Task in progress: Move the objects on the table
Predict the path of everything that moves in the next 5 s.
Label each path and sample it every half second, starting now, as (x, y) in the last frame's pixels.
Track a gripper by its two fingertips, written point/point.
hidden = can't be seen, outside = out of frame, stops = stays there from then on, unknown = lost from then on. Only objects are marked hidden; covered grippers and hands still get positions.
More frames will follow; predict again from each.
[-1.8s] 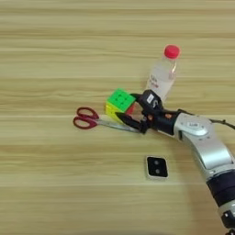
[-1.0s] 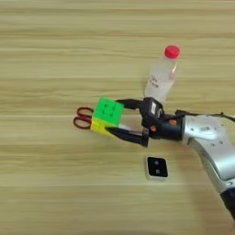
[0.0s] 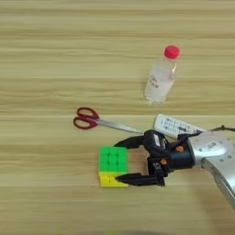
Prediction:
red-handled scissors: (103, 122) (103, 122) (103, 122) (103, 122) (103, 122) (103, 122) (103, 122) (103, 123) (102, 123) (106, 120) (112, 101)
black robot gripper: (115, 178)/(114, 146) (109, 157)/(112, 119) (110, 126)/(122, 94) (104, 113)/(122, 89) (100, 121)/(115, 99) (100, 132)/(111, 110) (100, 131)/(108, 115) (101, 129)/(105, 120) (101, 128)/(104, 123) (104, 125)/(106, 119) (111, 105)/(113, 99)

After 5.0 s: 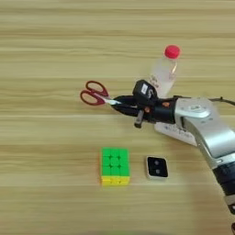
red-handled scissors: (112, 101) (126, 118) (140, 136) (140, 140) stops
clear water bottle with red cap: (162, 76) (162, 76) (162, 76) (162, 76) (162, 76) (162, 76) (162, 76) (162, 76) (163, 75) (161, 75) (152, 79)
black robot gripper: (111, 105)/(113, 99) (125, 123)/(127, 116) (140, 140)/(141, 133) (140, 145)/(141, 137) (134, 131)/(140, 113) (147, 51)/(175, 25) (150, 43)/(181, 23) (149, 61)/(177, 46) (149, 70)/(174, 57) (148, 70)/(170, 58) (140, 75)/(162, 62)

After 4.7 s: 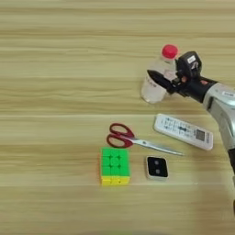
Rubik's cube: (115, 166) (115, 166) (115, 166) (115, 166) (115, 166) (115, 166) (115, 166) (115, 166) (115, 166) (115, 166) (115, 156)
clear water bottle with red cap: (159, 75) (148, 82) (136, 89) (131, 92) stops
black robot gripper: (147, 70)/(169, 58) (135, 79)/(157, 65) (123, 87)/(144, 71) (118, 89)/(139, 70) (117, 86)/(140, 63) (117, 82)/(138, 54) (115, 144)/(117, 96) (115, 167)/(112, 120) (116, 181)/(112, 140) (116, 181)/(112, 147) (115, 169)/(115, 137)

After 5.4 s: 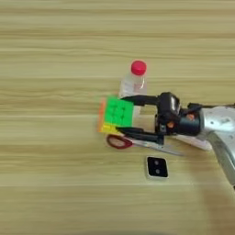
Rubik's cube: (116, 116) (180, 8) (200, 22) (195, 53) (185, 73) (183, 82) (183, 91) (184, 93) stops
black robot gripper: (115, 128)/(120, 99) (176, 12)/(200, 0) (191, 23)/(215, 14) (185, 53)/(207, 45) (176, 72)/(195, 65) (175, 82)/(193, 72) (176, 99)/(196, 88) (176, 86)/(200, 70) (162, 64)/(185, 41) (144, 72)/(163, 44) (129, 85)/(149, 57)

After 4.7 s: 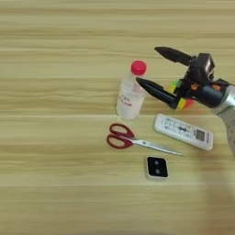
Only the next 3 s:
clear water bottle with red cap: (131, 92) (131, 92) (130, 91) (125, 87) (121, 83) (120, 109) (119, 136)
black robot gripper: (136, 78)/(154, 48) (125, 90)/(145, 63) (116, 96)/(138, 71) (111, 94)/(133, 70) (106, 91)/(129, 69) (107, 121)/(124, 93) (109, 151)/(119, 117)

